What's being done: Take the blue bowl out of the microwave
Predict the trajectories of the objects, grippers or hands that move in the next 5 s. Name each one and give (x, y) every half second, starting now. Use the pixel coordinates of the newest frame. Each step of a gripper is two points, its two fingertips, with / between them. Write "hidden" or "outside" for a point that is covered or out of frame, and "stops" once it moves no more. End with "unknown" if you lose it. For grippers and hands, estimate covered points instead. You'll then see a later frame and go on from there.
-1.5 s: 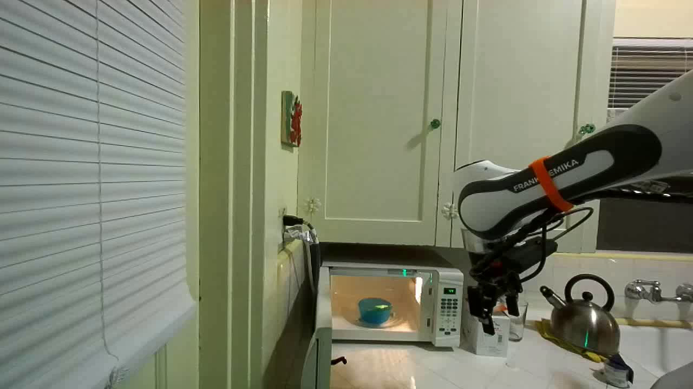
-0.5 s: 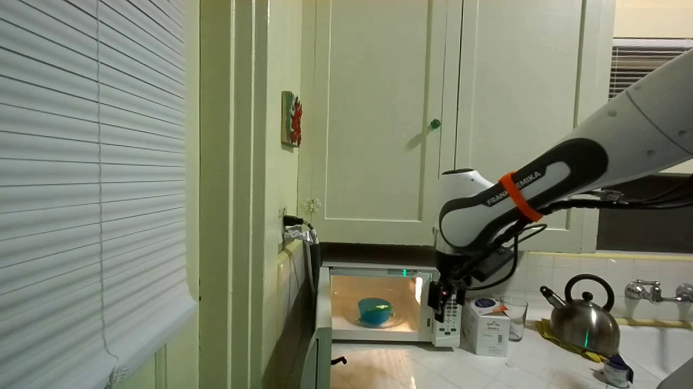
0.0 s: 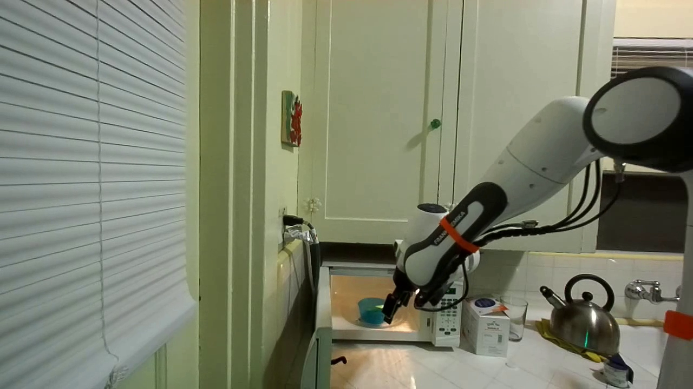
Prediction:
gripper: (403, 305)/(389, 322) (400, 304)/(386, 320) (388, 300)/(374, 318) (384, 297)/(368, 315) (380, 303)/(363, 322) (378, 301)/(361, 319) (369, 300)/(356, 316) (359, 305)/(354, 311) (359, 305)/(353, 313) (355, 309)/(355, 310) (362, 305)/(361, 306)

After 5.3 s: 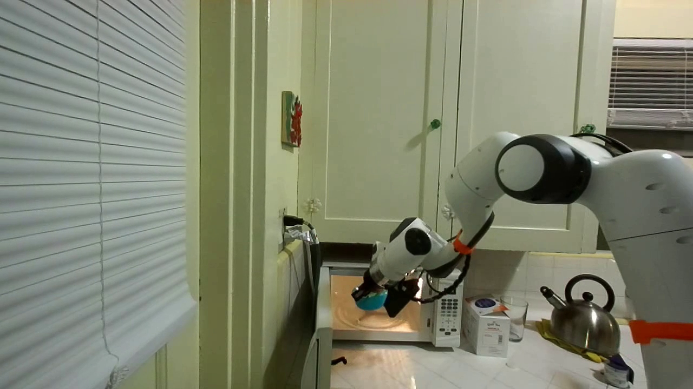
blue bowl: (370, 297) (374, 305) (430, 331) (489, 359) (511, 356) (523, 351) hidden hidden (559, 368) stops
gripper: (356, 298)/(356, 298) (358, 302)/(358, 303) (397, 331)/(396, 332) (466, 355)/(465, 355) (477, 348)/(476, 349) (533, 346)/(532, 346) (586, 360)/(584, 360) (553, 342)/(552, 342) (531, 353)/(530, 353) (539, 352)/(518, 352) (550, 337)/(517, 340)

